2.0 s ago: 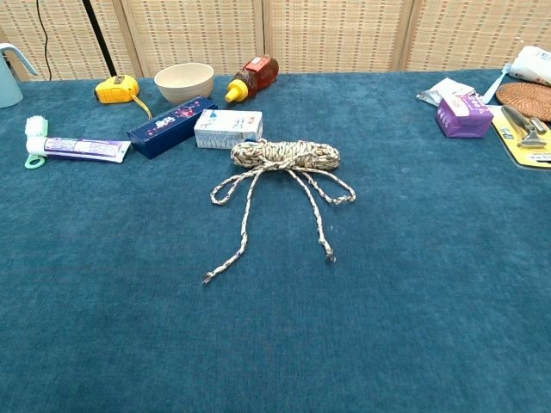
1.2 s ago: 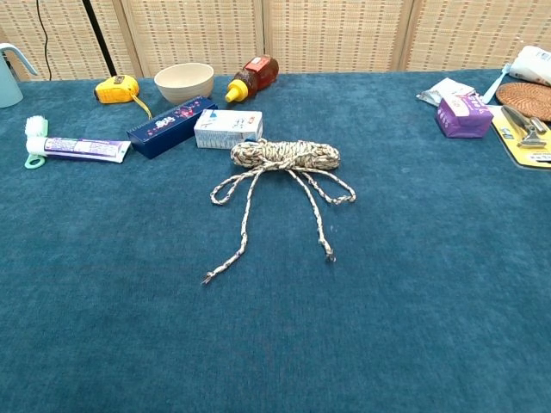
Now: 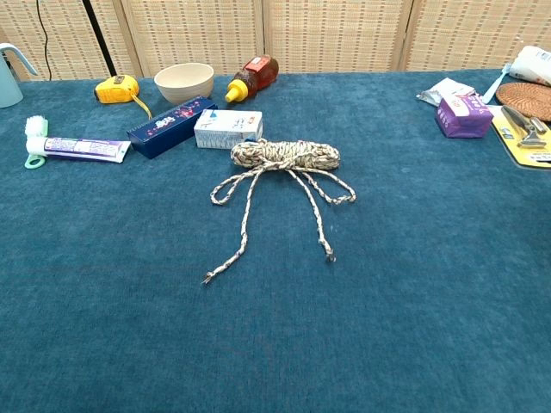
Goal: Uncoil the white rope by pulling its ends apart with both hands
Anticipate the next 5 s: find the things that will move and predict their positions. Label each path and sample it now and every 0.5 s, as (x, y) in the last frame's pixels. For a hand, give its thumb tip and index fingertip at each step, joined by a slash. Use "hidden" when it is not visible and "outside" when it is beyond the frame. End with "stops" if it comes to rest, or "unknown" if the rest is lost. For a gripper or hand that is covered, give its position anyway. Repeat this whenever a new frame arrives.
right robot hand: outside (483, 132)/(457, 78) (381, 180)/(351, 137) (347, 209)/(317, 171) (331, 231)/(298, 195) (322, 242)/(285, 206) (329, 251)/(295, 221) (339, 248)/(307, 223) (333, 256)/(305, 235) (324, 258)/(297, 236) (311, 249)/(298, 240)

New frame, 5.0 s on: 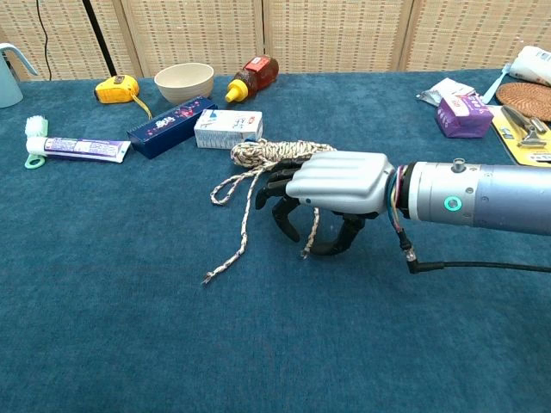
left robot hand: outside outside outside outside outside outside outside outside outside (17, 149)/(37, 126) (89, 215)/(123, 200)
right robot hand: (311, 249)/(298, 240) (313, 246)/(301, 240) (313, 247)/(303, 243) (313, 249)/(306, 245) (313, 249)/(309, 245) (311, 248)/(307, 243) (312, 251)/(308, 246) (315, 247)/(312, 240) (321, 222)/(318, 215) (339, 197)/(335, 188) (349, 196)/(346, 187)

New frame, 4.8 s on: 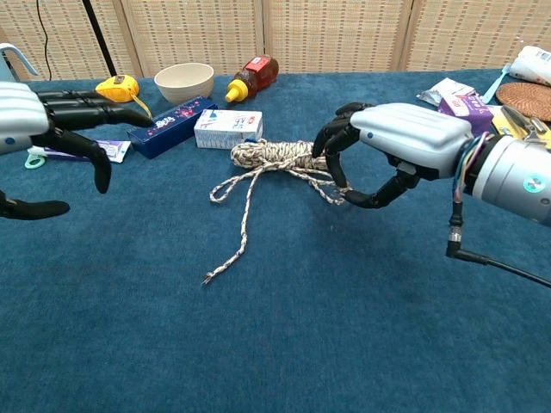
left robot hand: (67, 207)/(102, 190) (121, 226)/(154, 215) (167, 245)/(199, 236) (192, 256)/(224, 247) (199, 261)/(231, 252) (205, 268)/(233, 261) (212, 270)/(235, 262) (217, 270)/(236, 262) (217, 269)/(229, 262) (215, 267)/(221, 262) (198, 252)/(203, 248)
right robot hand: (346, 194)/(343, 186) (353, 198)/(350, 189) (361, 201)/(359, 193) (366, 203)/(364, 195) (369, 205)/(367, 197) (371, 207)/(370, 200) (374, 206)/(373, 199) (377, 206)/(376, 199) (378, 206)/(377, 200) (378, 206)/(377, 200) (379, 200)/(377, 193)

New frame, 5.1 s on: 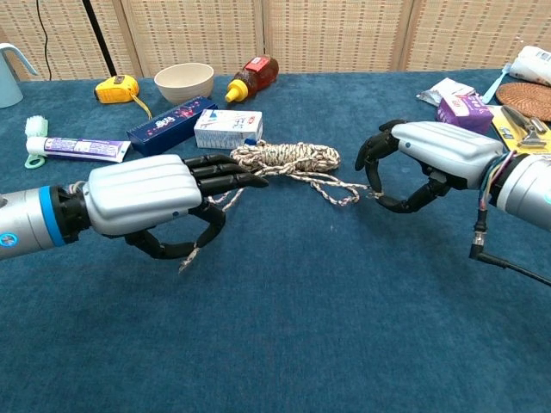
left robot hand: (194, 249)/(199, 244) (140, 211)/(145, 205) (95, 184)/(100, 177) (57, 170)/(62, 163) (17, 155)/(19, 146) outside outside outside outside outside outside
right robot hand: (379, 199)/(377, 191) (394, 174)/(392, 166) (417, 151)/(416, 144) (442, 137)/(443, 129) (478, 125)/(479, 116) (517, 116)/(519, 108) (538, 113)/(541, 104) outside outside (533, 107)/(534, 97) (475, 125)/(477, 116)

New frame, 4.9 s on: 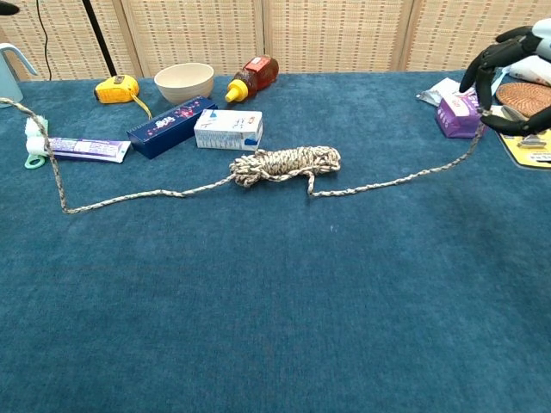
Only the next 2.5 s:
right robot hand: (484, 118)/(486, 108) (441, 155)/(442, 145) (491, 130)/(472, 100) (532, 111)/(497, 63) outside outside

